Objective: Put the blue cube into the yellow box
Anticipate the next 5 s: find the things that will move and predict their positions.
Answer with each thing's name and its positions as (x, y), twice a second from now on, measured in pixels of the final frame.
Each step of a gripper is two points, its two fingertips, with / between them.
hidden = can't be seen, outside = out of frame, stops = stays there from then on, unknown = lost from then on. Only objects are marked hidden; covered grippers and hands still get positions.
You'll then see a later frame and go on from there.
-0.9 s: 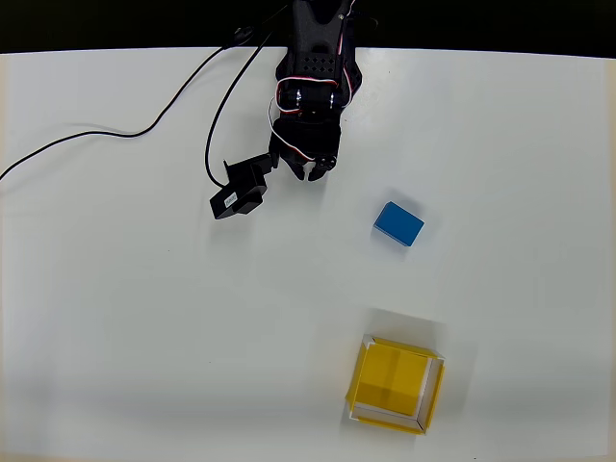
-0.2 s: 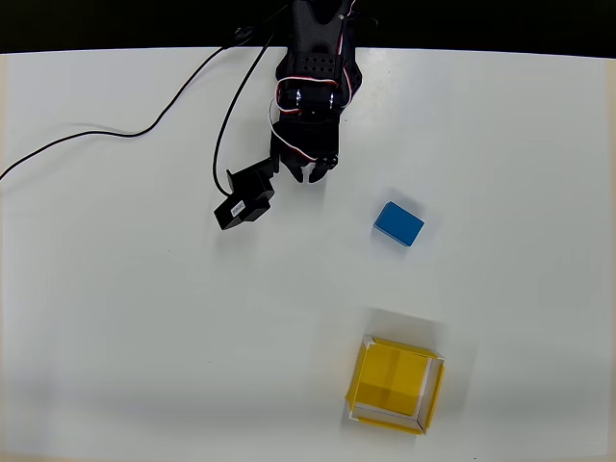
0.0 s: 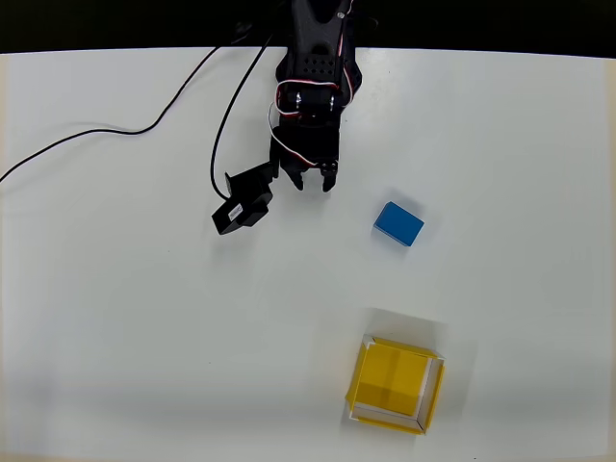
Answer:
blue cube: (398, 224) (398, 224) (398, 224) hidden hidden (398, 224) (398, 227) (394, 271) (390, 333) (390, 389) (389, 390)
gripper: (303, 190)/(319, 191) (331, 226)/(374, 220) (350, 251)/(412, 226) (374, 251)/(428, 217) (390, 251)/(438, 218) (385, 233)/(426, 204) (386, 240)/(410, 223) (389, 272)/(409, 257) (381, 355)/(403, 341) (379, 411)/(403, 400) (379, 408)/(402, 398)

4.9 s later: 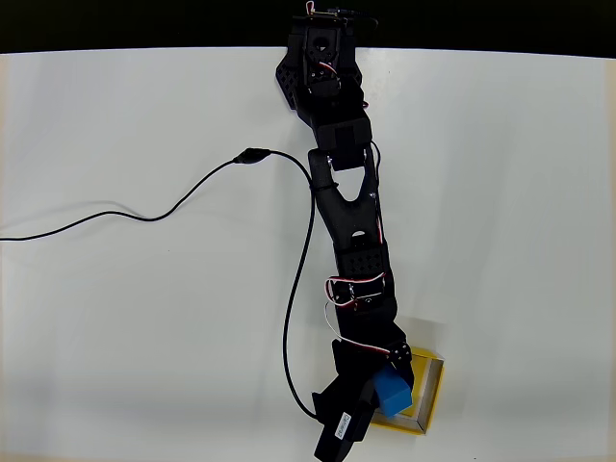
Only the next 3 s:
blue cube: (390, 392) (385, 382) (382, 374) (381, 369) stops
gripper: (379, 409)/(403, 399) (377, 415)/(410, 406) (389, 425)/(407, 419) (314, 346)/(316, 346) (294, 246)/(294, 246) (300, 204)/(300, 204) (302, 179)/(302, 179)

